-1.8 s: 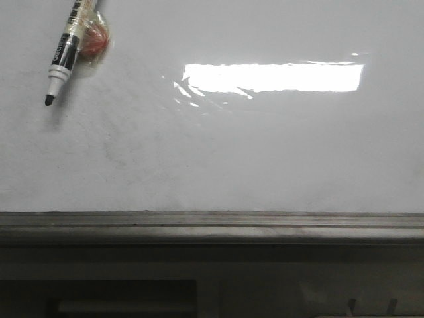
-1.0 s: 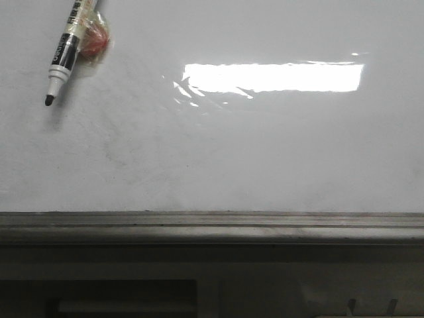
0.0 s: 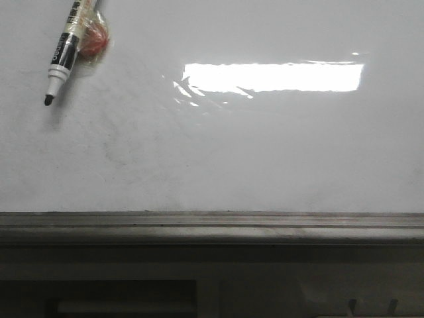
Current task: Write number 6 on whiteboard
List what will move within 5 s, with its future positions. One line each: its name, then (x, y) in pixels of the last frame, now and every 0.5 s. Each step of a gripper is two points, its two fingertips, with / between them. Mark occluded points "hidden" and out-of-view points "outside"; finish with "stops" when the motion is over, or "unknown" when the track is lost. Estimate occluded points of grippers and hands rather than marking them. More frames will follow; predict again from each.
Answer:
whiteboard marker with taped red magnet: (75, 43) (75, 43) (75, 43) (75, 43) (75, 42) (83, 44) (98, 53) (114, 61) (120, 60) (130, 38) (204, 7)
left gripper: outside outside outside outside (87, 49)/(53, 58) (87, 75)/(71, 69) (93, 95)/(76, 85) (98, 115)/(82, 101) (102, 122)/(84, 107) (105, 106)/(80, 94) outside
right gripper: outside outside outside outside outside outside outside (199, 0)/(210, 22) (170, 6)/(187, 29) (142, 13)/(164, 34) outside

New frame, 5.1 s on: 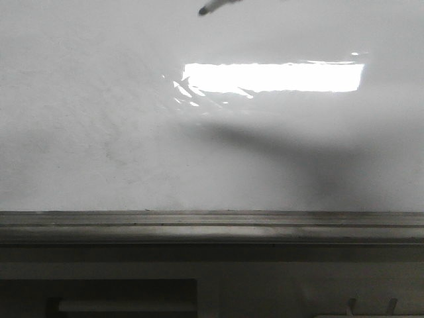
whiteboard marker with taped red magnet: (220, 4) hidden hidden (311, 70) (271, 58) (230, 45) (197, 34) (194, 34) (192, 34) (190, 33) (101, 25)
left gripper: outside outside outside outside outside outside (210, 29)/(178, 26) (208, 32)/(179, 29) (206, 36)/(180, 33) (204, 36)/(179, 33) outside

